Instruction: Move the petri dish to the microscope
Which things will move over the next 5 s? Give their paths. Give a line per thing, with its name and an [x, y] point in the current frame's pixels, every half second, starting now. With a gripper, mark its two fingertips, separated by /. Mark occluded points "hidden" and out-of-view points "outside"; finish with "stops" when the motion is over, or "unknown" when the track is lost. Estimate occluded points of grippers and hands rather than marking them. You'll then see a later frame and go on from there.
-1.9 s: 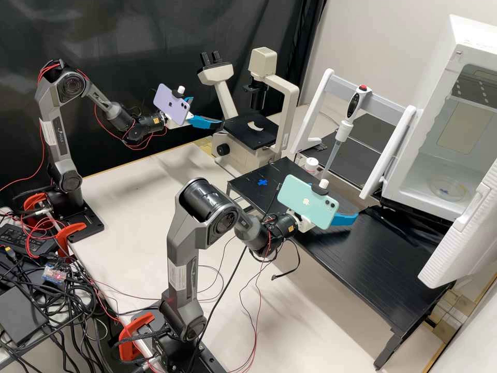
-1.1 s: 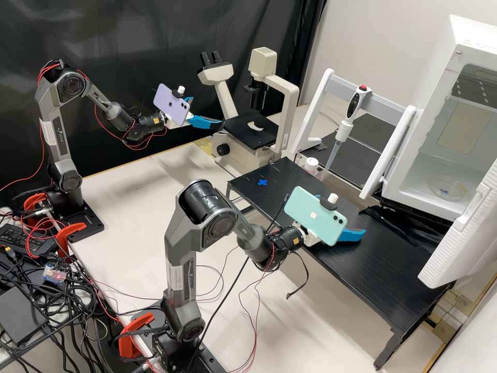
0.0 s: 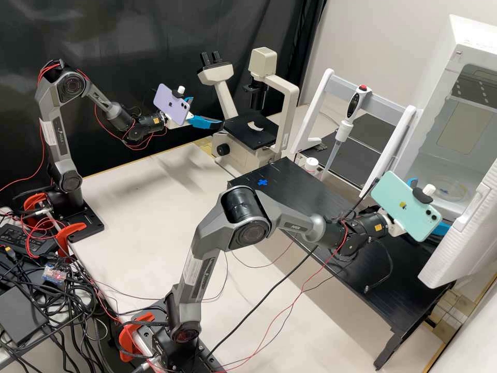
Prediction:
clear petri dish: [448, 187] [448, 187] [448, 187] [448, 187] [448, 187] [448, 187] [448, 187] [443, 192] [434, 203] [406, 205] [368, 186]
robot's right gripper: [467, 229]/[424, 185] [481, 198]/[432, 164] [478, 209]/[433, 177] [471, 210]/[427, 179] [465, 203]/[436, 183] [464, 204]/[436, 184] [462, 203]/[434, 183] [458, 204]/[429, 184] [453, 217]/[423, 194] [436, 229]/[406, 203] [371, 186]/[339, 168]

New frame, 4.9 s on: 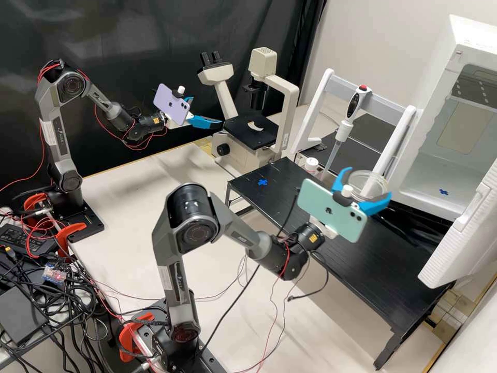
robot's right gripper: [390, 198]/[358, 177] [307, 144]/[275, 138] [276, 123]/[247, 123] [262, 131]/[235, 131] [263, 134]/[237, 133] [256, 128]/[230, 126] [268, 129]/[243, 127] [271, 130]/[246, 128] [278, 132]/[238, 128] [277, 136]/[237, 131] [268, 135]/[226, 130]

